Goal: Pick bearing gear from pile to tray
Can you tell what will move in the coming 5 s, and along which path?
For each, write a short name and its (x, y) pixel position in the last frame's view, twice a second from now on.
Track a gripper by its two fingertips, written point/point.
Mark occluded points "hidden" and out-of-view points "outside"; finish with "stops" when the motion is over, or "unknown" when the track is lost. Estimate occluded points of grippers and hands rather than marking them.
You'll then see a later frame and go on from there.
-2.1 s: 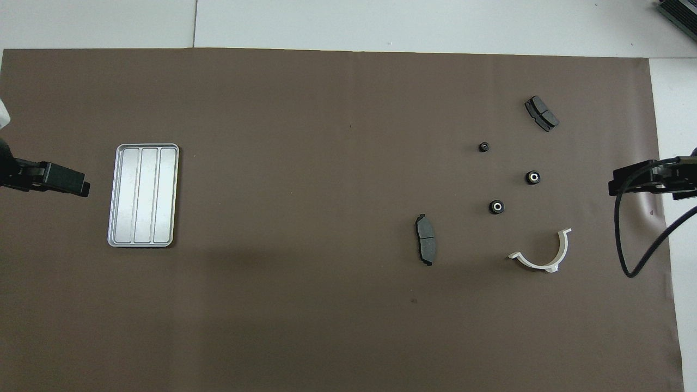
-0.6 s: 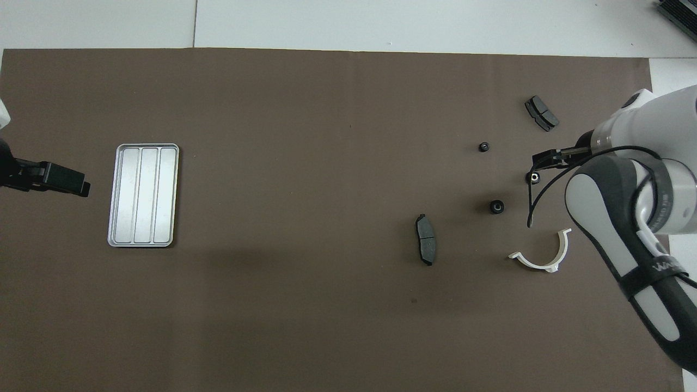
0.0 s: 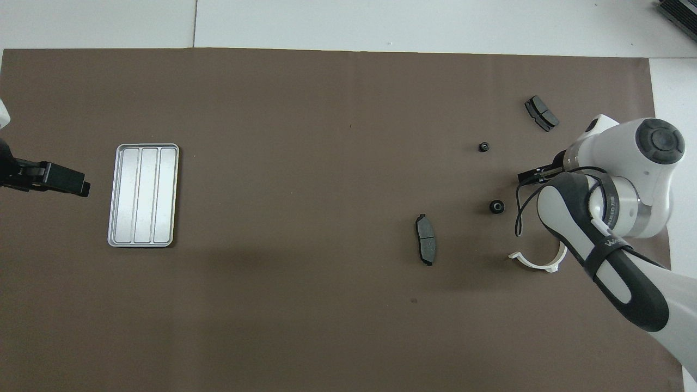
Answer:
black bearing gear: (533, 177) (533, 177) (533, 177) (532, 177) (518, 161) hidden hidden hidden (338, 168) stops
robot's left gripper: (86, 190)/(30, 185) (86, 190)/(30, 185) (86, 190)/(30, 185) (86, 190)/(30, 185) (86, 190)/(30, 185) (86, 190)/(30, 185) (86, 190)/(30, 185) (86, 190)/(30, 185) (86, 190)/(30, 185) (89, 187)/(33, 181) (162, 172)/(111, 159)
robot's right gripper: (560, 172)/(524, 180) (549, 172)/(522, 178) (544, 176)/(521, 181) (538, 176)/(525, 179) (518, 158)/(503, 158) (418, 161)/(404, 159) (346, 168)/(333, 164) (350, 168)/(329, 163) (412, 139)/(374, 131) (505, 166)/(465, 171) (520, 194)/(486, 206)

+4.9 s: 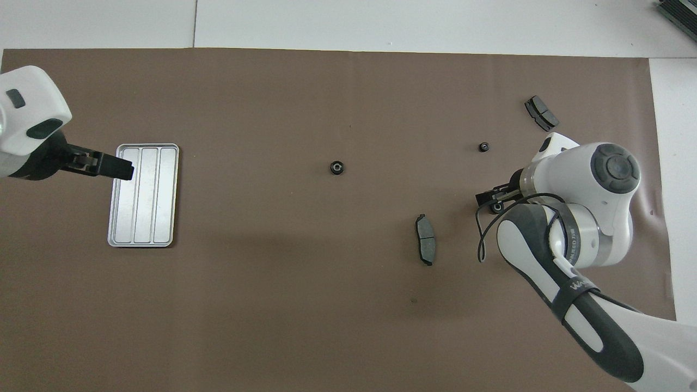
black bearing gear: (338, 168) (338, 168) (338, 168) (338, 168) (338, 168) (338, 168) hidden hidden (302, 168) (216, 177) (148, 196)
black bearing gear: (497, 207) (497, 207) (497, 207) (494, 201) hidden hidden hidden hidden hidden hidden (333, 145)
robot's left gripper: (135, 173)/(81, 162) (235, 161)/(189, 151) (299, 162)/(258, 156) (333, 157)/(295, 155) (343, 153)/(305, 154) (352, 163)/(316, 165) (347, 161)/(321, 164) (338, 167)/(326, 168) (307, 165)/(294, 166) (207, 170)/(193, 170) (157, 187)/(143, 187)
robot's right gripper: (519, 188)/(484, 200) (514, 203)/(484, 214) (508, 207)/(492, 214) (502, 203)/(490, 207) (508, 171)/(494, 171) (493, 156)/(478, 155) (477, 161)/(463, 158) (479, 160)/(464, 158) (471, 154)/(457, 152) (374, 151)/(361, 147) (339, 152)/(326, 148)

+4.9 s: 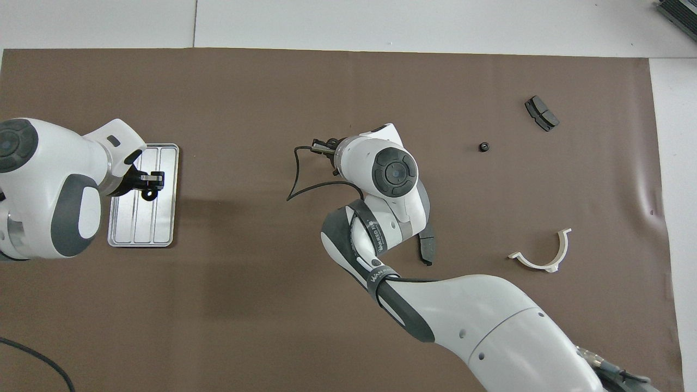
black bearing gear: (149, 194) (144, 206) (151, 213) (151, 213) (151, 213) (151, 213) hidden (151, 213) stops
robot's left gripper: (159, 186)/(145, 186) (151, 197)/(138, 198) (162, 205)/(137, 207) (179, 175)/(137, 174) (245, 156)/(203, 151) (305, 140)/(265, 139) (332, 132)/(293, 133) (346, 136)/(310, 141) (351, 139)/(318, 143) (345, 144)/(326, 147) (319, 139)/(305, 141)
robot's right gripper: (339, 153)/(327, 149) (368, 141)/(334, 132) (478, 125)/(438, 124) (508, 142)/(471, 148) (502, 145)/(470, 151) (494, 148)/(478, 150) (489, 148)/(480, 150) (488, 146)/(479, 147) (492, 140)/(482, 139) (490, 141)/(480, 140) (477, 140)/(467, 138)

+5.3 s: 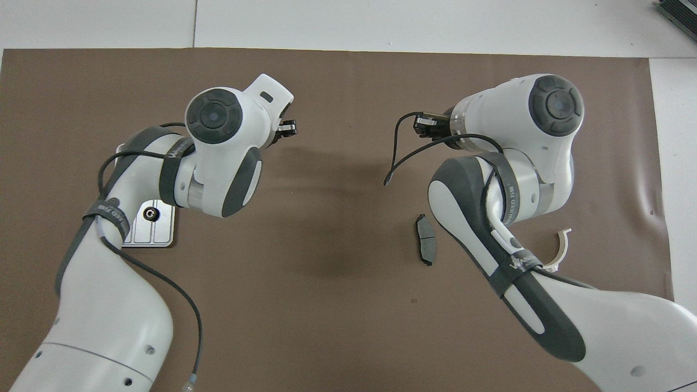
black bearing gear: (274, 137) (165, 161) (132, 187) (132, 210) (133, 211) (133, 211) hidden hidden (133, 211) stops
robot's left gripper: (280, 134)/(265, 136) (159, 157)/(143, 158) (136, 187)/(122, 187) (140, 206)/(126, 206) (144, 194)/(105, 193) (204, 169)/(164, 165) (289, 147)/(249, 148) (327, 128)/(289, 133) (345, 136)/(309, 142) (348, 136)/(321, 141) (336, 141)/(328, 142)
robot's right gripper: (433, 137)/(424, 134) (358, 148)/(349, 146) (342, 149)/(324, 144) (401, 122)/(365, 111) (513, 120)/(471, 109) (602, 140)/(555, 129) (665, 171)/(609, 164) (661, 187)/(605, 182) (667, 190)/(608, 186) (677, 193)/(617, 189) (669, 193)/(609, 190)

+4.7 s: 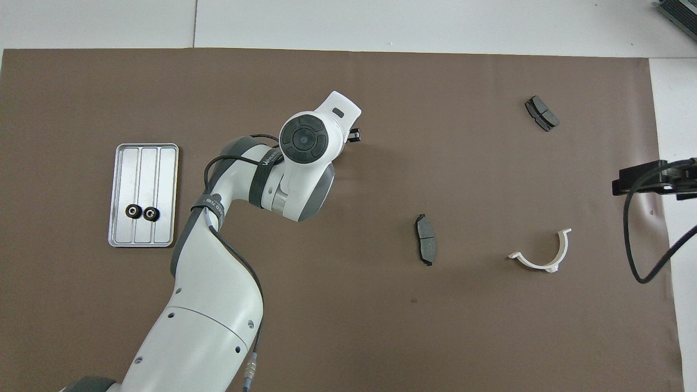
small black bearing gear: hidden hidden hidden (203, 158) (170, 170) (153, 175) stops
robot's left gripper: (344, 138)/(323, 142) (336, 141)/(327, 143) (302, 139)/(293, 140) (208, 152)/(198, 152) (172, 166)/(163, 166) (157, 168)/(148, 168) (164, 168)/(142, 169) (158, 157)/(120, 157) (110, 157)/(64, 149) (78, 151)/(28, 142) (79, 167)/(29, 157)

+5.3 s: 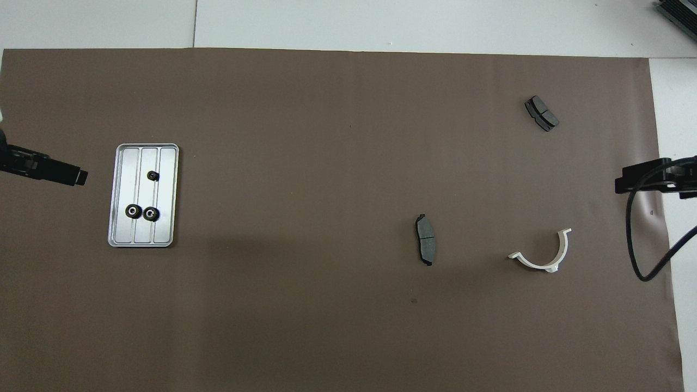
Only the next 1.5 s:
robot's left gripper: (83, 178)/(32, 164) (77, 182)/(23, 167) (79, 186)/(25, 173) (76, 184)/(20, 179)

